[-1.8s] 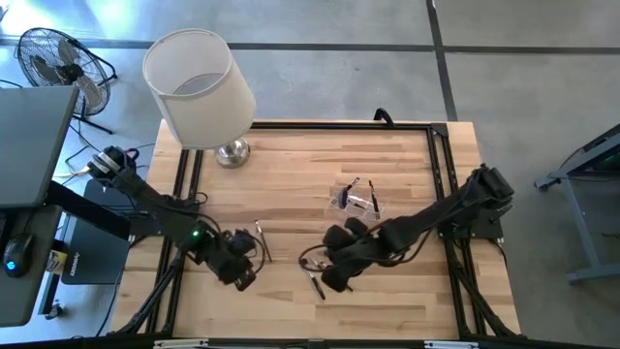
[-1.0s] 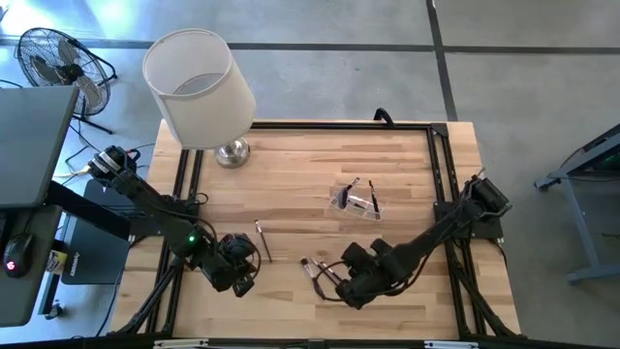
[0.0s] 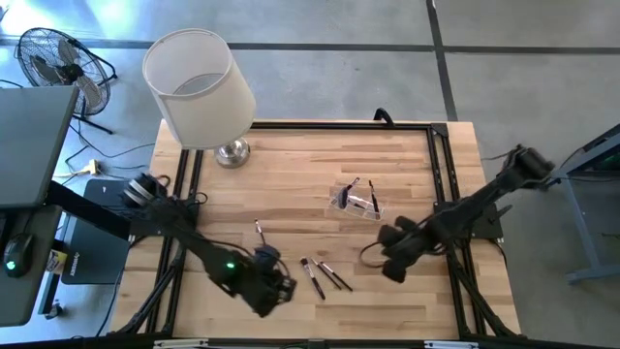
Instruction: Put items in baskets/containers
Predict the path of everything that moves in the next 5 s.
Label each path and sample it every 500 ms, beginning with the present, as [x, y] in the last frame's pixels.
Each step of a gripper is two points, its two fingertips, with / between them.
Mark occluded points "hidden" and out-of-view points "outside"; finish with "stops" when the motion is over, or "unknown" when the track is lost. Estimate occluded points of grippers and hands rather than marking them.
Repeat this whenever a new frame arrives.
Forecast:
thick black makeup brush: [313, 278] hidden hidden [313, 278] [312, 279] [307, 279] hidden hidden [315, 202] [322, 181] [339, 179]
robot's left gripper: [284, 277]/[284, 277] [309, 281]/[309, 281] [309, 271]/[313, 270] [306, 265]/[313, 264] [308, 278]/[315, 277] [304, 281]/[306, 281] [302, 256]/[305, 257] [293, 227]/[295, 227] [317, 200]/[318, 201] [324, 180]/[325, 182] [342, 177]/[343, 179]
robot's right gripper: [382, 255]/[382, 255] [403, 254]/[403, 254] [404, 255]/[404, 255] [405, 256]/[405, 256] [405, 256]/[405, 256] [405, 256]/[405, 256] [402, 254]/[402, 254] [396, 251]/[396, 251] [385, 236]/[385, 236] [377, 227]/[377, 227] [374, 226]/[374, 226]

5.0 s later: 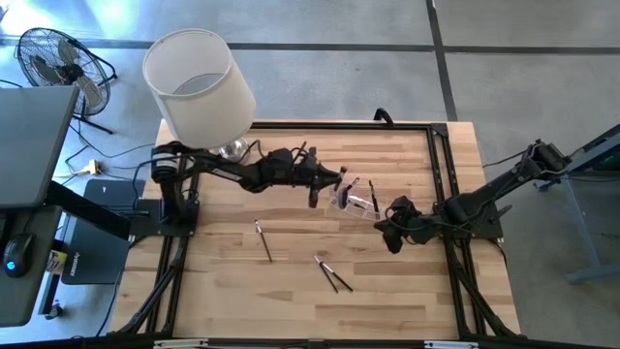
robot's left gripper: [342, 177]/[343, 179] [346, 179]/[346, 182] [342, 181]/[343, 184] [341, 180]/[343, 186] [341, 168]/[345, 178] [335, 163]/[340, 173] [341, 214]/[341, 215] [303, 256]/[303, 256] [286, 255]/[286, 255] [289, 258]/[289, 258] [296, 268]/[296, 268]
robot's right gripper: [374, 226]/[374, 226] [374, 226]/[374, 226] [374, 224]/[374, 224] [374, 224]/[374, 224] [374, 224]/[374, 224] [374, 225]/[374, 225] [379, 243]/[379, 243] [377, 239]/[377, 239] [359, 237]/[359, 237] [338, 273]/[339, 273] [345, 289]/[345, 289]

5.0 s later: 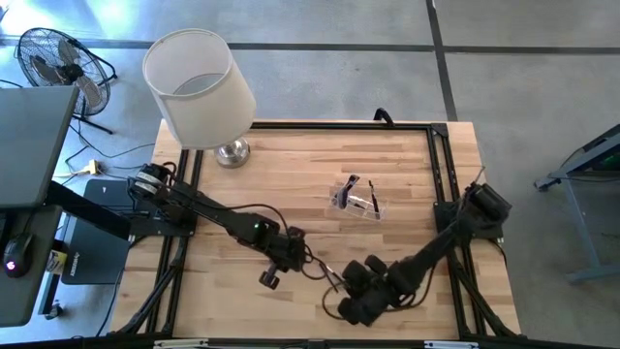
thin black brush with silver ferrule: [336, 276] [336, 276] [337, 278] [338, 277] [339, 274] [339, 270] [340, 265] [339, 264] [339, 264] stops
robot's left gripper: [296, 268]/[296, 268] [301, 264]/[301, 264] [305, 254]/[305, 254] [305, 251]/[305, 251] [312, 248]/[312, 248] [312, 248]/[310, 252] [319, 248]/[317, 253] [319, 247]/[317, 252] [321, 246]/[319, 250] [317, 250]/[317, 250] [316, 249]/[316, 249]
robot's right gripper: [345, 289]/[345, 289] [354, 290]/[354, 290] [345, 293]/[347, 288] [348, 287]/[350, 280] [348, 275]/[349, 273] [348, 269]/[348, 269] [345, 266]/[346, 265] [343, 267]/[344, 266] [342, 267]/[343, 266] [341, 268]/[342, 267] [342, 265]/[345, 259]

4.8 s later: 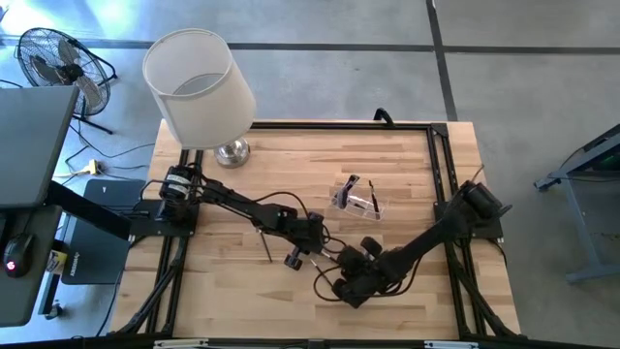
thin black brush with silver ferrule: [338, 261] [338, 257] [338, 254] [337, 252] [338, 252] [340, 252] [341, 252] [341, 251] hidden hidden [381, 200]
robot's left gripper: [317, 250]/[317, 250] [315, 243]/[315, 243] [314, 244]/[314, 244] [312, 245]/[312, 245] [321, 249]/[321, 249] [325, 252]/[325, 252] [325, 252]/[325, 252] [329, 248]/[329, 251] [328, 222]/[327, 226] [330, 209]/[330, 213] [341, 195]/[342, 199]
robot's right gripper: [341, 266]/[343, 262] [342, 269]/[346, 260] [336, 261]/[338, 256] [337, 261]/[341, 249] [339, 258]/[342, 245] [346, 255]/[347, 244] [348, 252]/[348, 252] [350, 254]/[350, 253] [346, 264]/[347, 264] [368, 218]/[368, 217] [370, 199]/[370, 198]

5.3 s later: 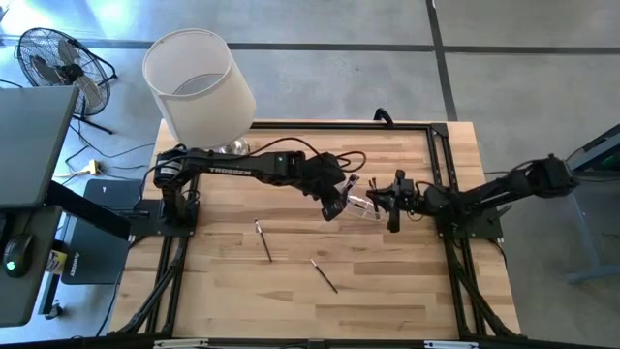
robot's left gripper: [342, 196]/[343, 200] [341, 197]/[343, 200] [341, 197]/[343, 200] [325, 199]/[327, 202] [288, 208]/[291, 211] [257, 219]/[261, 220] [250, 220]/[254, 220] [253, 217]/[258, 217] [255, 218]/[259, 218] stops

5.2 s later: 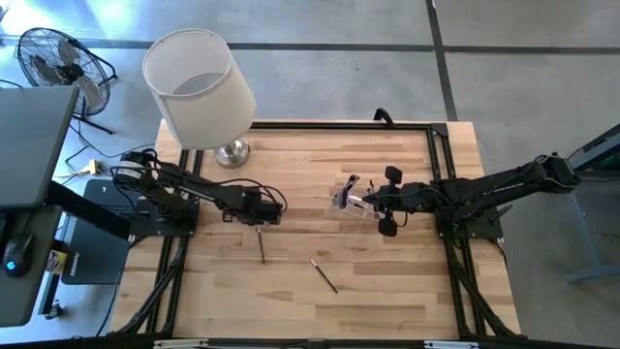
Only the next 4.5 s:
thin grey makeup brush: [261, 242] [282, 226] [304, 208] [333, 194] [359, 185] [363, 186] [361, 192] [365, 202] stops
robot's left gripper: [259, 218]/[259, 218] [279, 202]/[279, 202] [315, 178]/[315, 178] [336, 174]/[336, 174] [369, 168]/[369, 168] [371, 168]/[371, 168] [370, 178]/[371, 179] [370, 176]/[371, 181] [369, 158]/[371, 163] [336, 192]/[336, 192]
robot's right gripper: [361, 199]/[361, 199] [361, 199]/[361, 199] [361, 199]/[361, 199] [373, 194]/[373, 194] [381, 191]/[381, 191] [384, 191]/[384, 191] [385, 187]/[385, 187] stops

